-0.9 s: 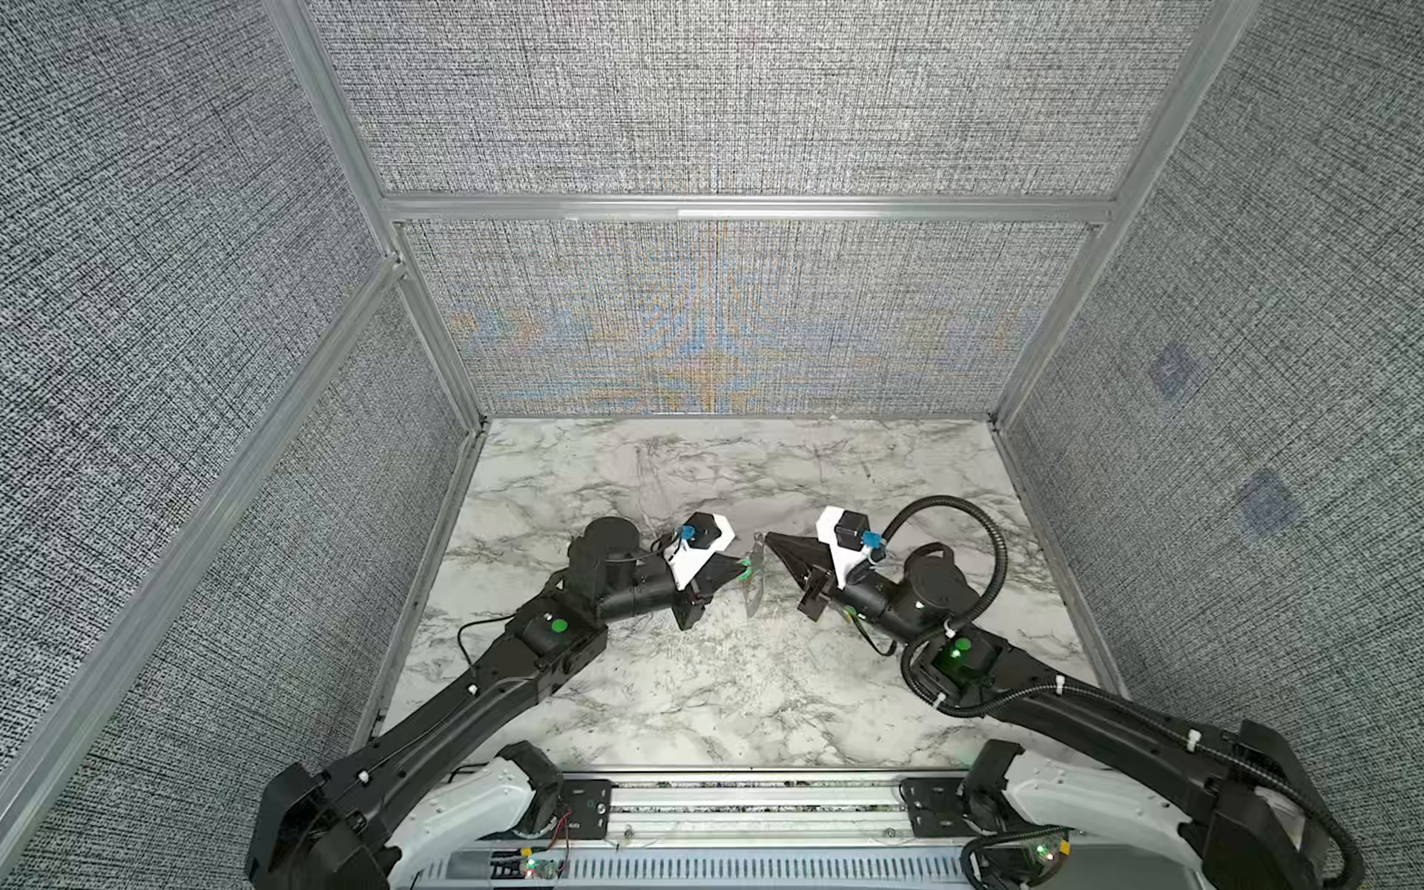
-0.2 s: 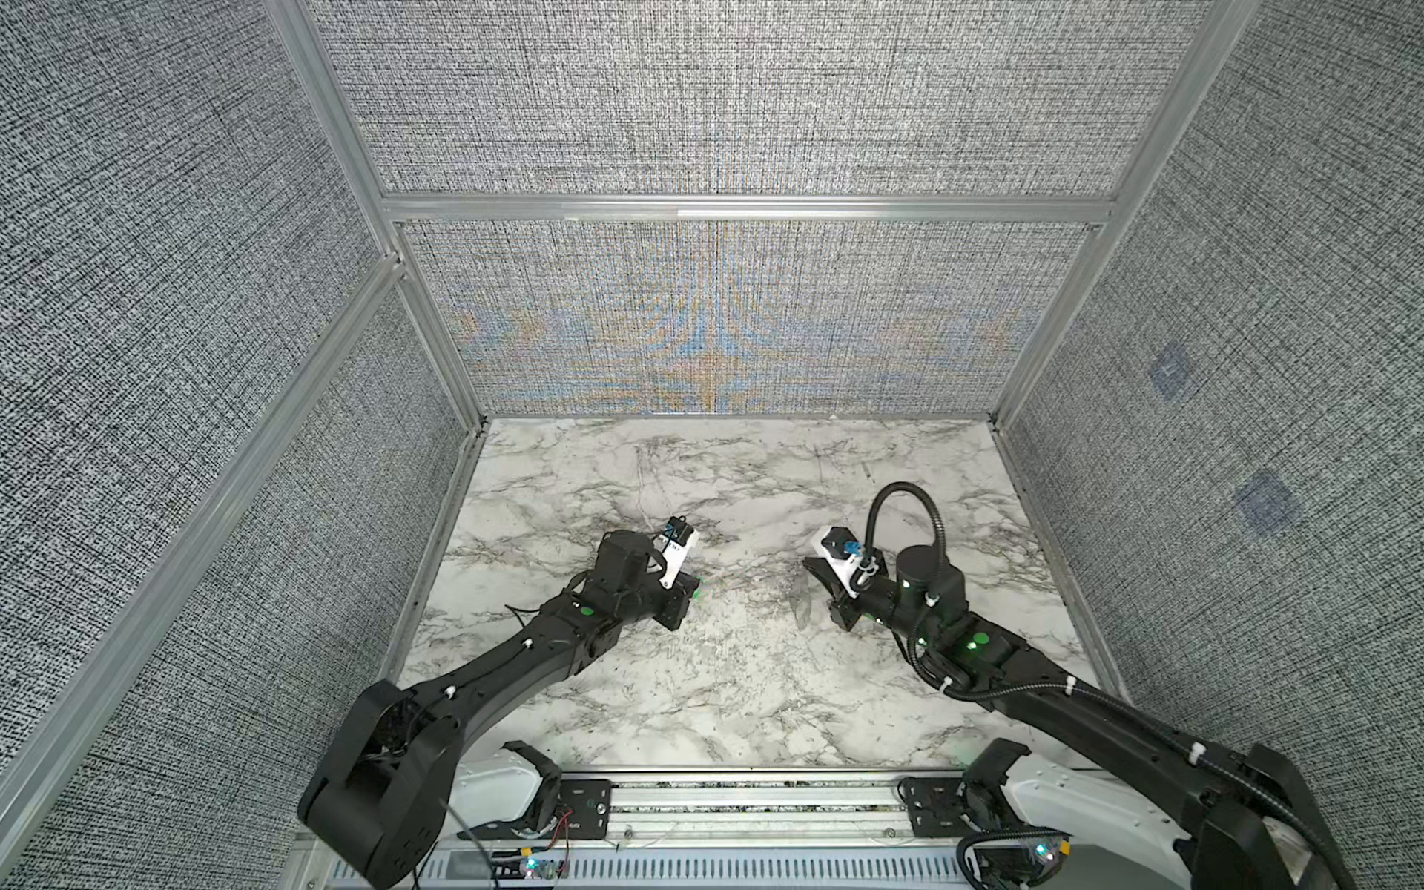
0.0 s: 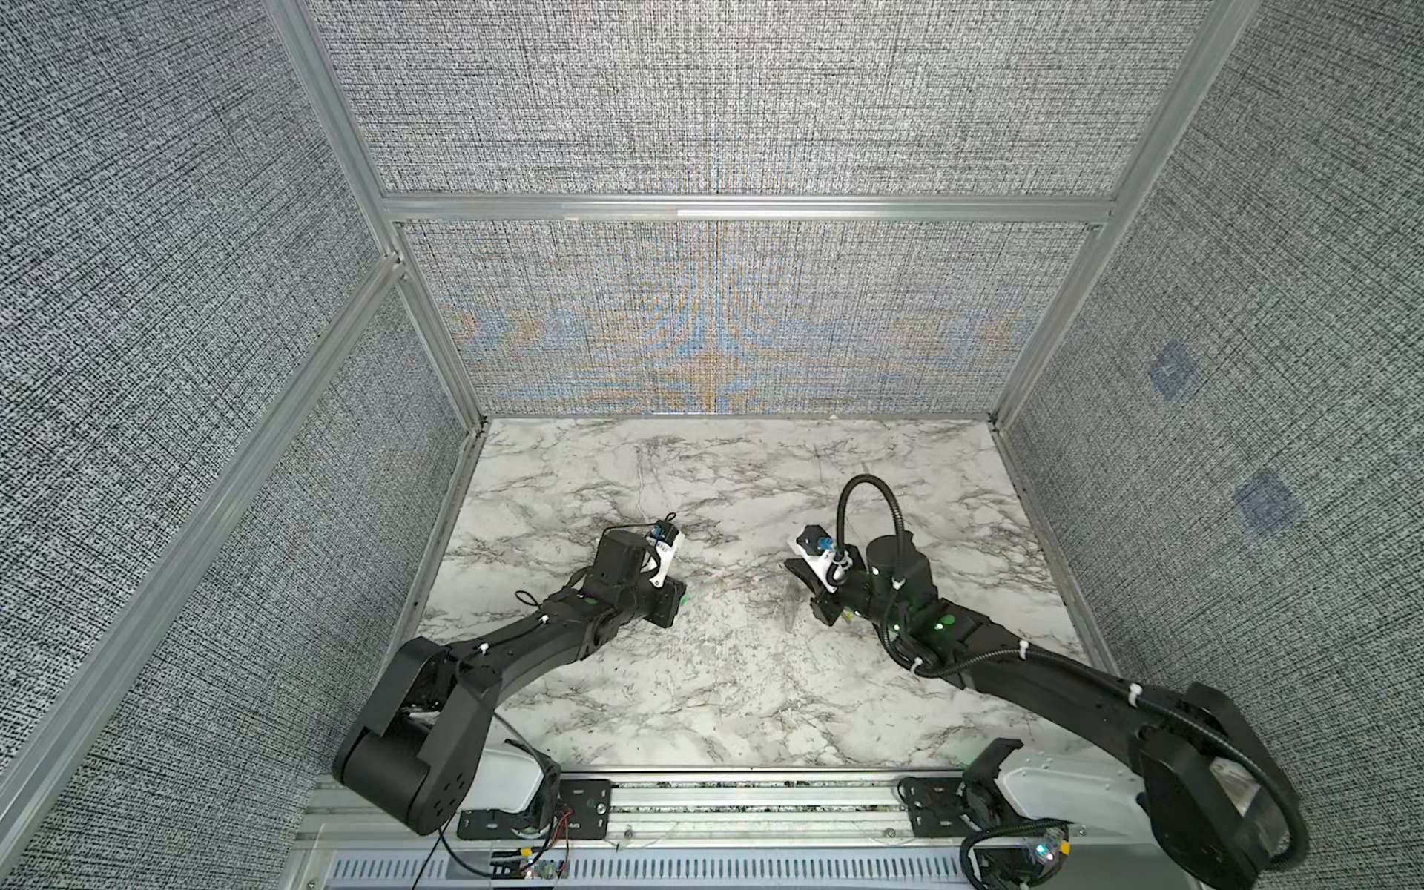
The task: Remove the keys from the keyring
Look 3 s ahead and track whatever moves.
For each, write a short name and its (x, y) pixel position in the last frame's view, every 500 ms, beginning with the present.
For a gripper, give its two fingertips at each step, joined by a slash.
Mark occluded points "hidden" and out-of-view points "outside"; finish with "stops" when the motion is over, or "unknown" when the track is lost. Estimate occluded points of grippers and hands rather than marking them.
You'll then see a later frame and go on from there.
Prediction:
grey metal keyring plate: (825, 603) (794, 599) (767, 592) (752, 585) stops
left gripper: (679, 583)/(685, 590) (664, 581)/(671, 590) (662, 574)/(668, 584) (651, 557)/(662, 568) (581, 533)/(610, 536) (535, 539)/(572, 536) (504, 546)/(575, 536)
right gripper: (785, 565)/(790, 561) (759, 561)/(765, 556) (735, 553)/(742, 548) (737, 540)/(749, 533) (803, 523)/(830, 514) (893, 569)/(922, 566) (900, 557)/(969, 559)

